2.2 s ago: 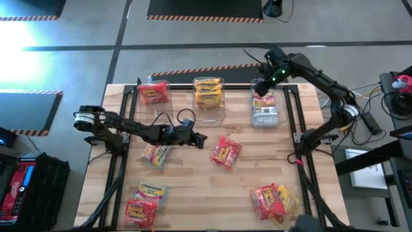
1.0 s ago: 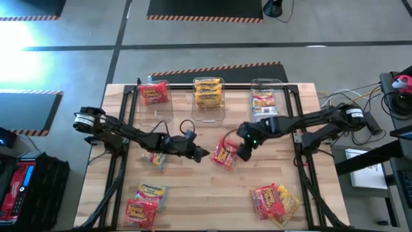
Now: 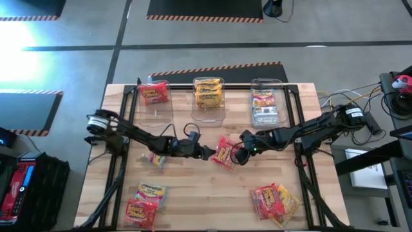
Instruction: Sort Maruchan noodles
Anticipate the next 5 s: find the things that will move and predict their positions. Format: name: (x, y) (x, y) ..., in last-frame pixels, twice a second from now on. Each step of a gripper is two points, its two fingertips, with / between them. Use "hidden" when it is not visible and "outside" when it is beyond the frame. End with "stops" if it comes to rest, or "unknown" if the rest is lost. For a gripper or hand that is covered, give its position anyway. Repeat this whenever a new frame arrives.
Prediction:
red Maruchan noodle packet: (226, 153) (226, 153) (225, 153) (225, 153) (225, 152) (227, 151) (228, 152) (226, 147) (207, 132) (177, 111) (152, 94)
robot's left gripper: (211, 150)/(216, 152) (215, 153)/(220, 154) (214, 150)/(220, 152) (214, 150)/(219, 151) (214, 149)/(219, 151) (220, 151)/(225, 153) (223, 153)/(226, 154) (222, 150)/(225, 152) (210, 133)/(213, 135) (177, 108)/(181, 110) (149, 96)/(153, 99)

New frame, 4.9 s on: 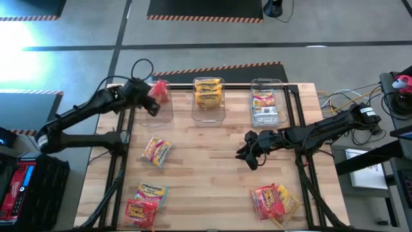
robot's left gripper: (151, 97)/(155, 100) (151, 98)/(154, 102) (153, 104)/(155, 109) (158, 101)/(161, 105) (156, 95)/(159, 100) (146, 88)/(152, 94) (150, 90)/(156, 94) (167, 120)/(172, 125) (163, 159)/(169, 162) (156, 185)/(164, 190) (131, 205)/(140, 213)

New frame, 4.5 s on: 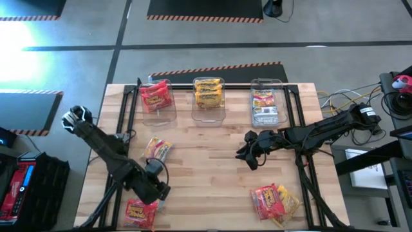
red Maruchan noodle packet: (140, 214) (141, 213) (142, 212) (152, 203) (162, 197) (163, 197) (164, 195) (164, 197) (164, 200) stops
blue-edged yellow noodle packet: (151, 195) (152, 195) (152, 195) (160, 189) (171, 180) stops
robot's left gripper: (156, 185)/(164, 190) (131, 205)/(140, 213) (130, 210)/(139, 218) (143, 202)/(153, 208) (152, 192)/(162, 199) (142, 196)/(154, 200) (149, 192)/(159, 196) (149, 194)/(158, 199) (150, 198)/(160, 202) stops
robot's right gripper: (236, 157)/(237, 153) (236, 157)/(237, 153) (236, 157)/(237, 153) (236, 157)/(237, 153) (236, 157)/(237, 153) (236, 157)/(237, 153) (236, 157)/(237, 153) (236, 157)/(237, 153) (235, 155)/(236, 151) (230, 147)/(232, 144) (219, 154)/(220, 152)

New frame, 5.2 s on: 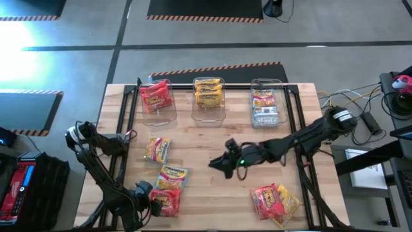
red Maruchan noodle packet: (164, 202) (167, 202) (173, 204) (177, 203) (180, 202) (183, 202) (184, 201) (186, 201) (188, 202) (191, 203) (187, 202)
robot's left gripper: (151, 202)/(160, 205) (154, 200)/(163, 204) (162, 203)/(170, 207) (165, 202)/(173, 206) (170, 199)/(178, 203) (175, 197)/(182, 202) (177, 193)/(185, 198) (177, 194)/(185, 200) (177, 198)/(182, 207) (178, 199)/(182, 210) (177, 194)/(181, 205)
robot's right gripper: (209, 165)/(210, 162) (194, 196)/(196, 193) (191, 206)/(194, 203) (194, 205)/(198, 200) (194, 199)/(199, 194) (194, 195)/(199, 190) (194, 198)/(197, 192) (195, 196)/(196, 194) (196, 199)/(196, 196) (199, 198)/(198, 195) (195, 199)/(194, 196)

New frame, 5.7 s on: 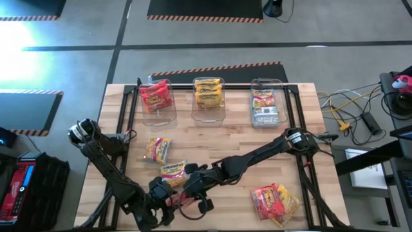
red Maruchan noodle packet: (181, 200) (181, 199) (179, 198) (184, 194) (191, 179) (186, 135) (164, 107) (158, 106) stops
robot's left gripper: (178, 193)/(183, 205) (180, 189)/(184, 201) (181, 190)/(185, 200) (183, 193)/(184, 197) (188, 182)/(189, 185) (181, 132)/(183, 134) (158, 101)/(160, 103) (157, 105)/(159, 107) (159, 109)/(161, 112) (155, 102)/(158, 106) (151, 89)/(155, 93)
robot's right gripper: (187, 196)/(186, 192) (188, 196)/(187, 193) (185, 197)/(184, 193) (187, 196)/(185, 192) (209, 177)/(207, 171) (226, 157)/(225, 150) (228, 145)/(228, 139) (227, 135)/(228, 129) stops

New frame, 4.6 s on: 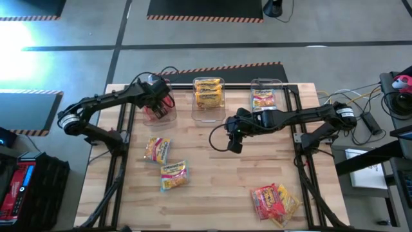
blue-edged yellow noodle packet: (174, 175) (174, 175) (174, 175) (174, 175) (174, 175) (174, 175) (183, 172) (190, 169) (195, 166) (199, 164) (198, 168)
robot's left gripper: (154, 100)/(157, 104) (153, 87)/(158, 91) (178, 105)/(182, 109) (176, 158)/(180, 162) (163, 176)/(168, 177) (159, 177)/(164, 178) (173, 177)/(178, 178) (177, 175)/(182, 176) (186, 172)/(190, 174) (193, 166)/(197, 168) (191, 171)/(195, 173)
robot's right gripper: (228, 135)/(229, 129) (227, 134)/(229, 129) (226, 140)/(228, 135) (206, 161)/(207, 158) (195, 181)/(196, 177) (193, 183)/(194, 179) (202, 182)/(203, 178) (205, 170)/(206, 166) (204, 165)/(206, 160) (205, 163)/(207, 159) (210, 161)/(212, 157)

